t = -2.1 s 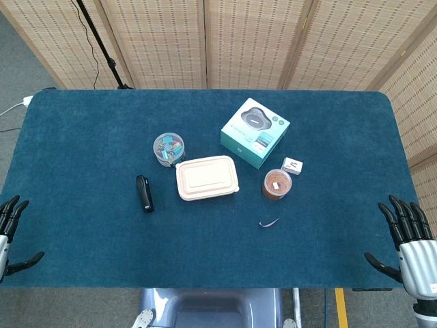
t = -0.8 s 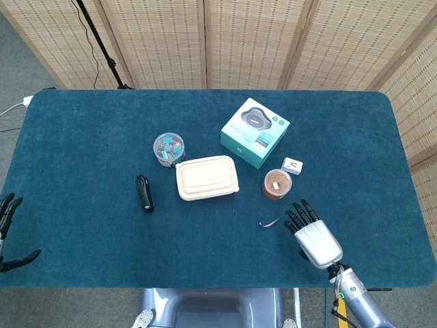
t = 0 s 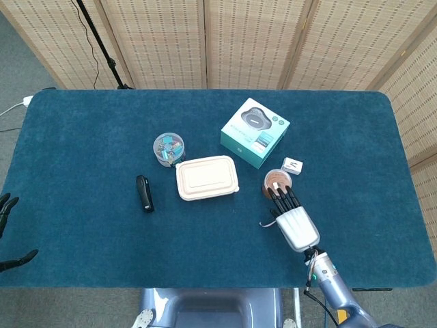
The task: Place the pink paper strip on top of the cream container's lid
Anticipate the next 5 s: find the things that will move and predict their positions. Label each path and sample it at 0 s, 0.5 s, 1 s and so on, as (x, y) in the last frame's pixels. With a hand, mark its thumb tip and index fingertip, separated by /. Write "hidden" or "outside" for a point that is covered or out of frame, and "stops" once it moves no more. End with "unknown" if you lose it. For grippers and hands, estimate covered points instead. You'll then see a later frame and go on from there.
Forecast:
pink paper strip: (269, 223) (269, 223) (269, 223) (269, 223) (268, 223) (268, 223) (267, 220) (250, 206) (229, 189) hidden hidden
left robot hand: (38, 251)/(18, 198) (36, 250)/(16, 198) (36, 250)/(14, 197) (35, 250)/(14, 197) (34, 250)/(13, 197) (34, 250)/(12, 197) (33, 251)/(11, 197) (34, 251)/(13, 198) (34, 251)/(14, 198) (32, 250)/(11, 197) (29, 249)/(7, 195)
right robot hand: (280, 224)/(271, 210) (270, 223)/(261, 210) (269, 222)/(263, 210) (270, 221)/(266, 210) (268, 220)/(265, 212) (267, 219)/(264, 213) (266, 216)/(264, 210) (251, 202)/(248, 196) (228, 186)/(224, 180) (213, 178)/(208, 172) (206, 176)/(199, 169)

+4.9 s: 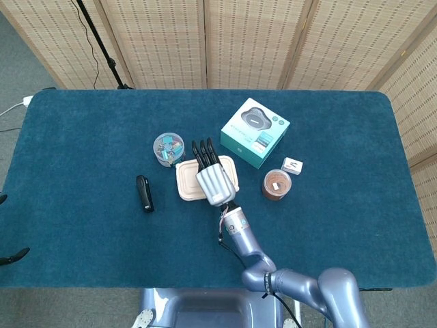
left robot hand: (29, 249)/(7, 195) (27, 249)/(4, 195) (26, 249)/(2, 196) (30, 249)/(8, 195) (40, 248)/(22, 194) (55, 241)/(48, 187) (92, 222)/(95, 168) (144, 210)/(137, 162) (185, 204)/(176, 172) (204, 200)/(194, 171) (217, 203)/(208, 175)
right robot hand: (206, 175)/(200, 169) (204, 177)/(197, 171) (203, 179)/(193, 169) (214, 180)/(201, 160) (244, 177)/(226, 141) (289, 187)/(277, 146) (341, 228)/(346, 181) (351, 239)/(362, 191) (356, 236)/(368, 187) (358, 236)/(373, 186) (362, 235)/(378, 185)

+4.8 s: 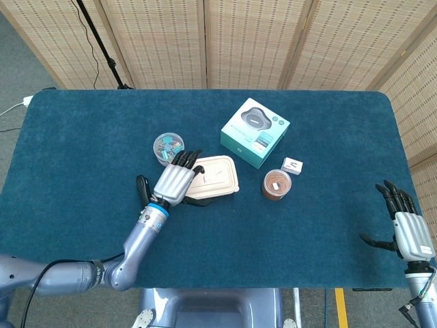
pink paper strip: (212, 177) (212, 177) (212, 177) (208, 175) (202, 175) (200, 176) (199, 175) (199, 175) (201, 175) (206, 176) (207, 176)
left robot hand: (212, 201)/(203, 172) (223, 206)/(212, 178) (217, 204)/(207, 176) (213, 204)/(202, 177) (208, 205)/(198, 178) (206, 208)/(197, 179) (203, 208)/(195, 180) (205, 204)/(195, 176) (207, 203)/(197, 176) stops

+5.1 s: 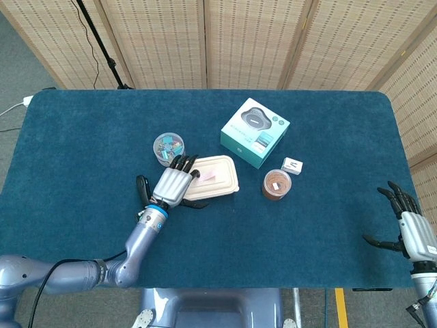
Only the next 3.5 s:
left robot hand: (209, 203)/(199, 176) (210, 207)/(199, 180) (207, 204)/(196, 177) (208, 207)/(197, 180) (206, 207)/(195, 179) (202, 204)/(191, 178) (190, 197)/(185, 152) (106, 204)/(98, 156)

